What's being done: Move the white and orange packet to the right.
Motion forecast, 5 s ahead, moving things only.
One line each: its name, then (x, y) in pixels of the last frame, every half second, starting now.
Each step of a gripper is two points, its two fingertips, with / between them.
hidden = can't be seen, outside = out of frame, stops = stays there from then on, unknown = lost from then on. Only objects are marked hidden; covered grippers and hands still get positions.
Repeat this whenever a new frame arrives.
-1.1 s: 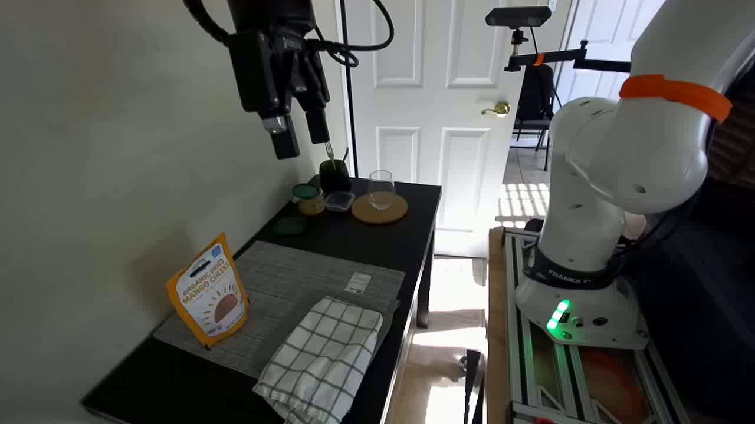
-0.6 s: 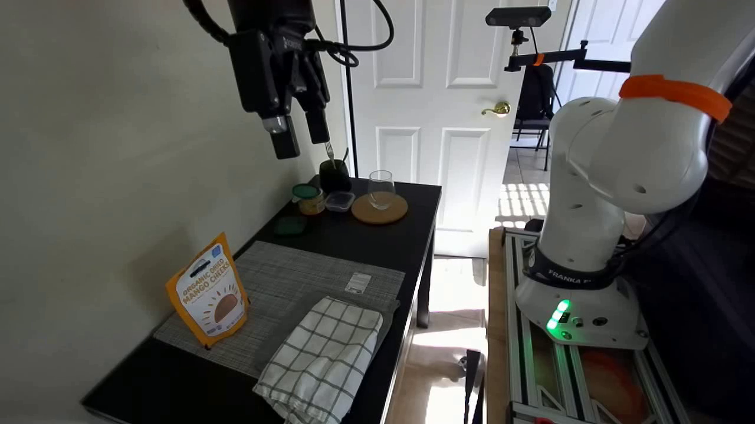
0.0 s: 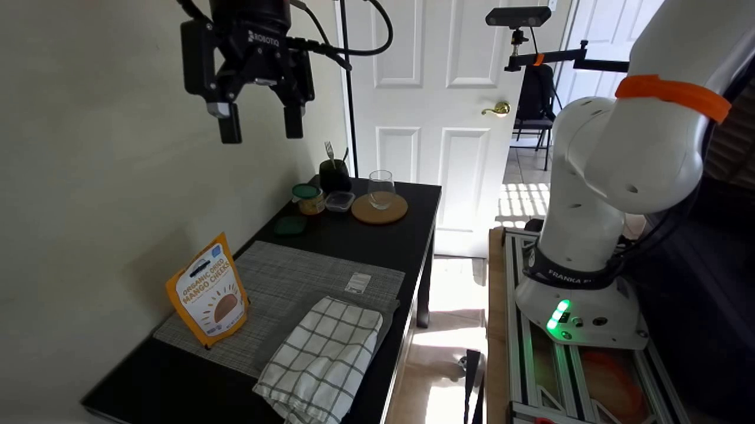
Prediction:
white and orange mango packet: (209, 292) (209, 292) (209, 292) (209, 292) (209, 292) (209, 292) (209, 292) (208, 291) (207, 290) (198, 299) (193, 313)
gripper: (294, 138)/(239, 145) (249, 155)/(174, 154) (256, 188)/(190, 190) (264, 210)/(210, 212) (256, 221)/(207, 223) (244, 228)/(195, 230) (238, 240)/(188, 245) (220, 254)/(175, 260) (197, 266)/(183, 268) (189, 271)/(187, 272) (147, 278)/(145, 278)

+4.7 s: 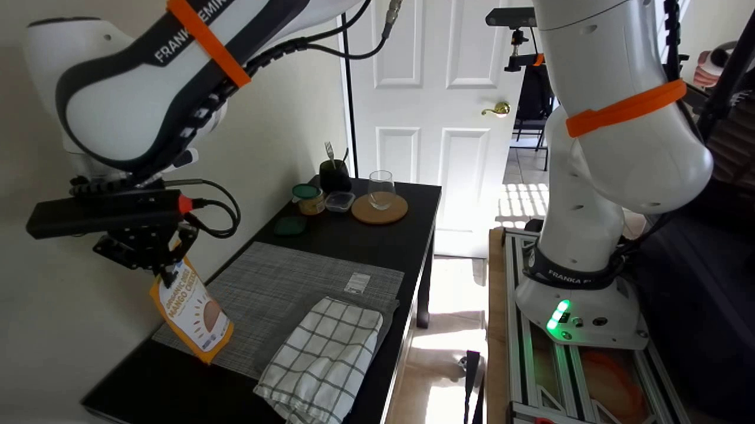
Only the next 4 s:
white and orange mango packet: (191, 305) (196, 320) (249, 292) (300, 259) (327, 239) (346, 223) (365, 207) (369, 197) (372, 205)
gripper: (170, 280)/(169, 280) (147, 270)/(144, 270) (226, 243)/(224, 244) (287, 218)/(286, 219) (337, 216)/(337, 217) (353, 207)/(352, 208) (375, 182)/(374, 182) (372, 173)/(372, 174) (377, 187)/(377, 187)

